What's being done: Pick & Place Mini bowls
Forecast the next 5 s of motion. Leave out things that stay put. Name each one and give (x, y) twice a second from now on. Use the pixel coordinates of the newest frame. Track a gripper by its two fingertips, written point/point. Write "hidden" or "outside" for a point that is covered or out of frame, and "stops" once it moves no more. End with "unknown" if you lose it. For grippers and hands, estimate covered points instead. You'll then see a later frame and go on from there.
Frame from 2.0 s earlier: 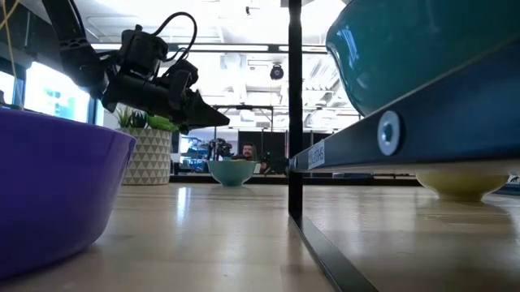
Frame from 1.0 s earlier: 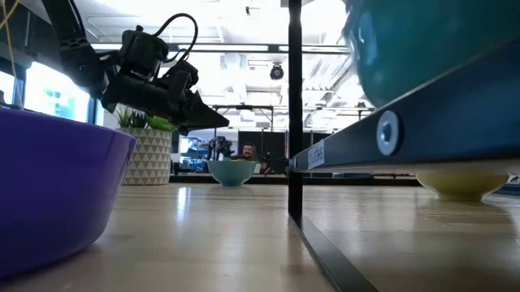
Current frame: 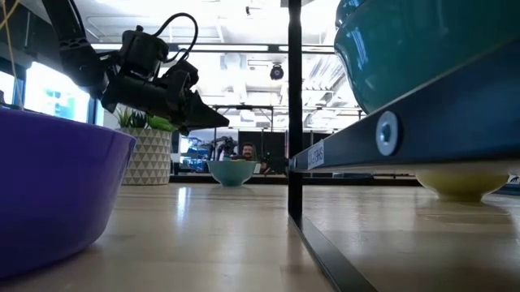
robot's left gripper: (229, 123)/(229, 122) (228, 124)/(229, 123) (219, 113)/(219, 113) (215, 97)/(215, 97) (207, 99)/(206, 99) stops
robot's right gripper: (369, 35)/(369, 35) (324, 78)/(324, 78) (319, 86)/(319, 86) (338, 102)/(338, 102) (431, 127)/(424, 127) (471, 181)/(463, 174) (453, 200)/(452, 200) (466, 191)/(463, 191) (450, 128)/(437, 139) (430, 168)/(426, 175) (436, 193)/(432, 200)

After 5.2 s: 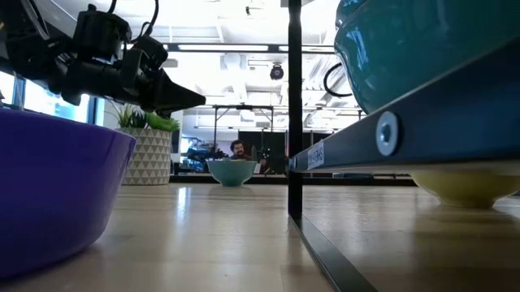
robot's right gripper: (441, 201)/(438, 206) (446, 200)/(445, 201) (431, 124)/(431, 124) (465, 50)/(465, 51) outside outside outside outside outside outside outside

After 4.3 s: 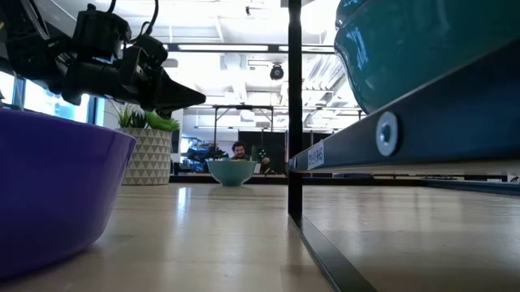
robot's left gripper: (206, 98)/(206, 98) (206, 98)/(206, 98) (206, 98)/(206, 98) (206, 98)/(206, 98) (206, 98)/(206, 98) (201, 110)/(201, 109) (191, 115)/(190, 114) (156, 121)/(155, 120) (53, 107)/(39, 91) outside outside
robot's right gripper: outside outside outside (516, 62)/(502, 87) (334, 82)/(334, 82) (326, 85)/(326, 86) (328, 93)/(328, 93) (328, 93)/(328, 94) (328, 97)/(328, 97) stops

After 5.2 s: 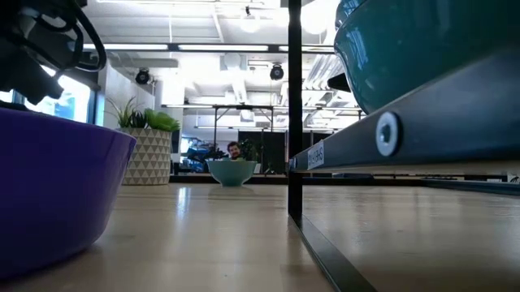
golden yellow bowl: hidden hidden (142, 127) (234, 135) (277, 151) (273, 161) (270, 172) stops
robot's left gripper: outside outside (145, 146)/(145, 145) (224, 149)/(224, 149) (261, 159)/(262, 158) (261, 170)/(262, 169) (246, 172)/(250, 169) (249, 144)/(249, 144) (230, 133)/(230, 133) (212, 138)/(212, 138) (206, 120)/(206, 120)
robot's right gripper: (329, 98)/(329, 98) (329, 99)/(329, 99) (329, 99)/(329, 99) (328, 100)/(328, 100) (328, 100)/(328, 100) (328, 100)/(328, 100) (328, 100)/(328, 100) (327, 99)/(327, 99) (329, 101)/(329, 101) (324, 92)/(324, 92) (318, 98)/(318, 99)

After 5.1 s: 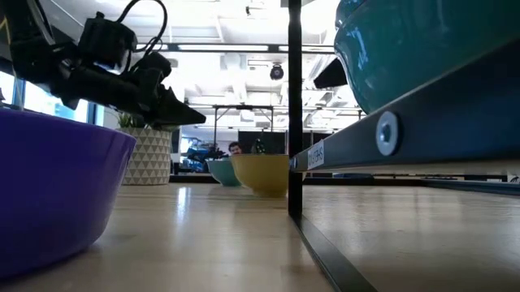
golden yellow bowl: (269, 174) (269, 174) (269, 174) (269, 174) (268, 174) (284, 147) (327, 85) hidden hidden hidden hidden
robot's left gripper: (206, 119)/(206, 119) (205, 122)/(205, 122) (202, 129)/(202, 129) (200, 132)/(200, 132) stops
robot's right gripper: (315, 99)/(316, 101) (309, 125)/(313, 129) (282, 164)/(295, 172) (282, 179)/(289, 184) (284, 185)/(284, 185) (287, 169)/(287, 169) (324, 118)/(324, 118) (405, 39)/(405, 41) outside outside outside

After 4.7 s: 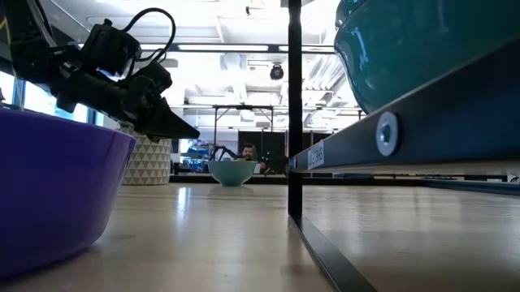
robot's left gripper: (199, 135)/(199, 135) (199, 135)/(199, 135) (199, 135)/(199, 135) (199, 135)/(199, 135) (199, 136)/(199, 136) (199, 136)/(199, 136) (199, 136)/(199, 136) (201, 132)/(201, 132) (217, 132)/(217, 132) (228, 140)/(231, 138) (232, 153)/(237, 156)
robot's right gripper: outside outside outside outside outside outside (443, 30)/(443, 30) (339, 74)/(339, 74) (343, 76)/(343, 76) (346, 77)/(346, 77) (348, 74)/(348, 74)

